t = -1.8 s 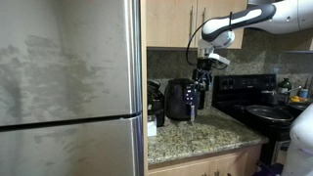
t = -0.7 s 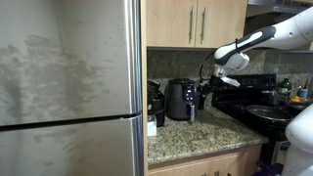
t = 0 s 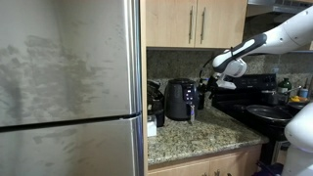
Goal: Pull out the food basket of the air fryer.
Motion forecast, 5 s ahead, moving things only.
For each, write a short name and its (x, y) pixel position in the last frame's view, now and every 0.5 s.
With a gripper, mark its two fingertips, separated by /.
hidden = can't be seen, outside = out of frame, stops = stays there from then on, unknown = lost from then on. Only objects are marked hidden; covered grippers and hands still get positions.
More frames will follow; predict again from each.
gripper: (209, 99)/(200, 98) (209, 99)/(200, 98) (206, 101)/(197, 99) (205, 102)/(196, 99) stops

